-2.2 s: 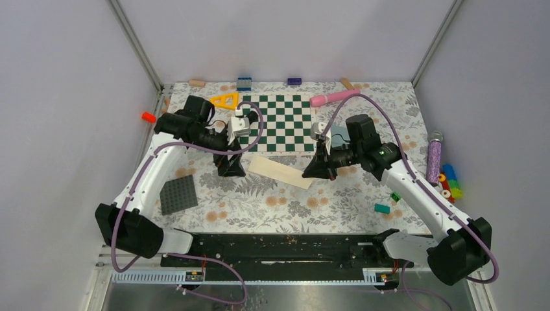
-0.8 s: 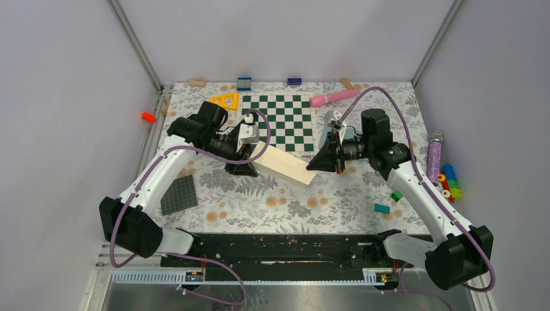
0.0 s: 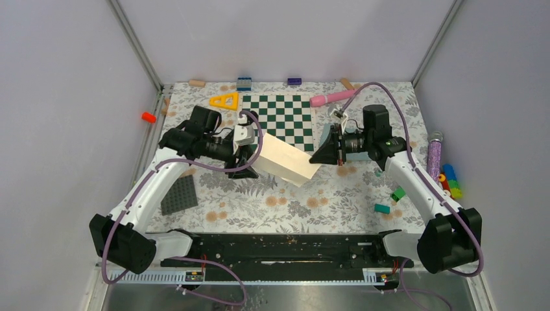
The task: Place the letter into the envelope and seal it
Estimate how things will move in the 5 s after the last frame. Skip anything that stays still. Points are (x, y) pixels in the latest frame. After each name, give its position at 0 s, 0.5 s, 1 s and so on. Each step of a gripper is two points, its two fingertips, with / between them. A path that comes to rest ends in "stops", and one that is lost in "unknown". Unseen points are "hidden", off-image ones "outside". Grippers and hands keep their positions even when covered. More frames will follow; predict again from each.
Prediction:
cream folded letter: (286, 159) (286, 155) (284, 155) (282, 156) (283, 161) (287, 171) (286, 174) (288, 182) (287, 189) stops
robot's left gripper: (259, 163)/(259, 175) (259, 166)/(259, 173) (261, 163)/(261, 164) (260, 163)/(260, 163) (264, 170)/(264, 170) (269, 177)/(269, 177) (270, 180)/(270, 181) (269, 185)/(269, 186) (269, 186)/(269, 186) (269, 181)/(269, 189) (259, 158)/(263, 182)
robot's right gripper: (310, 160)/(310, 160) (310, 154)/(310, 154) (310, 154)/(310, 154) (309, 159)/(312, 146) (306, 174)/(309, 151) (296, 188)/(297, 165) (291, 188)/(294, 164) (290, 189)/(292, 165) (289, 195)/(289, 177) (289, 190)/(289, 187) (290, 191)/(290, 191)

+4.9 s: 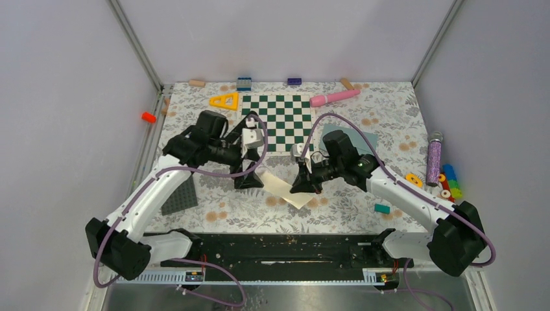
cream folded letter: (286, 190) (285, 192) (284, 193) (285, 193) (285, 192) (284, 190) (275, 181) (269, 174) (269, 170) (272, 186) (272, 186)
robot's left gripper: (261, 161)/(264, 185) (263, 153)/(267, 177) (274, 175)/(274, 182) (274, 181)/(274, 181) (279, 187)/(279, 188) (275, 181)/(275, 181) (265, 168)/(265, 169) (254, 159)/(254, 159) (250, 160)/(250, 160) (257, 175)/(257, 176) (259, 175)/(259, 175)
robot's right gripper: (290, 191)/(290, 191) (290, 194)/(290, 194) (290, 194)/(290, 194) (290, 196)/(289, 183) (286, 189)/(286, 182) (286, 186)/(286, 184) (290, 187)/(290, 187) (293, 190)/(293, 190) (294, 192)/(293, 187) (293, 188)/(292, 176) (291, 193)/(290, 186)

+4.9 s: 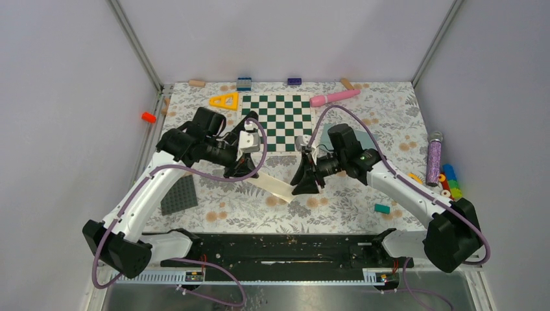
cream folded letter: (272, 186) (272, 186) (271, 187) (270, 186) (270, 185) (272, 184) (272, 183) (270, 179) (267, 175) (270, 181) (271, 182)
robot's left gripper: (259, 175)/(259, 176) (260, 171)/(259, 180) (275, 156)/(272, 183) (291, 177)/(289, 191) (288, 179)/(288, 183) (284, 179)/(284, 179) (275, 176)/(275, 176) (263, 168)/(263, 168) (257, 163)/(257, 163) (244, 153)/(244, 159) (240, 139)/(243, 165)
robot's right gripper: (292, 193)/(290, 184) (291, 192)/(291, 192) (292, 192)/(292, 192) (292, 191)/(292, 191) (292, 191)/(292, 191) (292, 191)/(292, 191) (292, 190)/(292, 190) (291, 188)/(291, 188) (288, 182)/(288, 182) (292, 187)/(292, 187) (293, 187)/(293, 187)

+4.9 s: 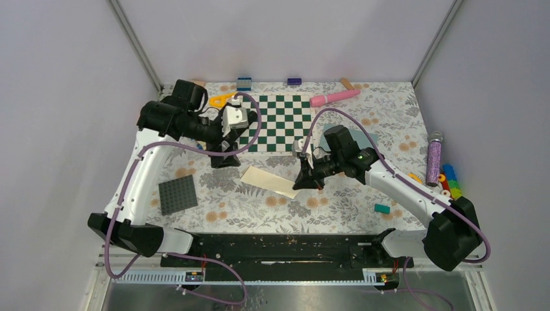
cream folded letter: (271, 182) (271, 182) (272, 181) (274, 181) (279, 185) (273, 178) (265, 169) (255, 149) (242, 124) (224, 103) (225, 96)
robot's left gripper: (238, 137)/(241, 163) (251, 148)/(253, 170) (256, 168)/(256, 169) (262, 175)/(262, 175) (268, 178)/(268, 178) (265, 174)/(265, 174) (248, 159)/(248, 159) (237, 143)/(238, 143) (234, 121)/(235, 121) (218, 108)/(218, 109) (208, 107)/(208, 107)
robot's right gripper: (293, 187)/(293, 187) (293, 187)/(293, 187) (292, 184)/(292, 184) (290, 191)/(290, 175) (285, 188)/(285, 178) (287, 189)/(287, 188) (290, 190)/(290, 190) (295, 183)/(295, 183) stops

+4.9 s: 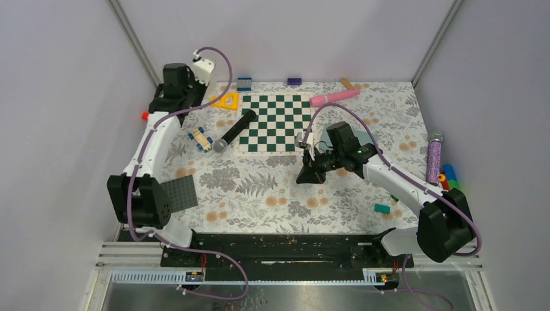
cream folded letter: (210, 87) (239, 105) (239, 114) (236, 127) (228, 129) stops
pale teal envelope: (348, 142) (348, 142) (348, 142) (348, 142) (348, 142) (348, 142) (348, 142) (348, 141) (347, 142) (331, 154) (298, 173)
robot's left gripper: (200, 94)/(201, 95) (215, 121)/(215, 121) (225, 125)/(226, 126) (229, 130)/(242, 140) (231, 122)/(250, 139) (222, 135)/(241, 151) (220, 136)/(240, 150) (221, 136)/(241, 151) (221, 137)/(240, 152) (221, 136)/(240, 151) (217, 136)/(236, 150)
robot's right gripper: (296, 181)/(296, 181) (297, 181)/(297, 181) (297, 181)/(297, 180) (300, 174)/(302, 168) (331, 128)/(339, 122) (355, 122)/(363, 117) (356, 154)/(361, 146) (356, 163)/(360, 154) (355, 156)/(355, 156) (351, 147)/(351, 147) (314, 179)/(314, 179)

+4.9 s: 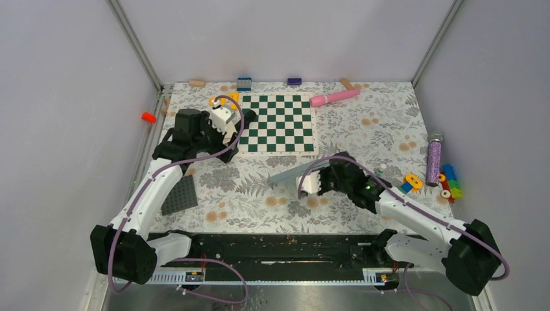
pale teal envelope: (299, 173) (292, 176) (283, 176) (275, 172) stops
robot's left gripper: (218, 135)/(238, 150) (216, 136)/(236, 150) (215, 136)/(235, 149) (217, 136)/(236, 150) (238, 159)/(251, 179) (246, 174)/(254, 196) (257, 172)/(262, 196) (274, 173)/(277, 196) (264, 135)/(276, 157) (234, 117)/(248, 135) (226, 120)/(238, 134)
robot's right gripper: (319, 169)/(319, 169) (313, 194)/(313, 194) (301, 179)/(301, 179) (307, 166)/(296, 154) (315, 160)/(321, 139) (312, 172)/(312, 172) (311, 168)/(311, 167) (324, 152)/(324, 151) (328, 150)/(330, 149) stops

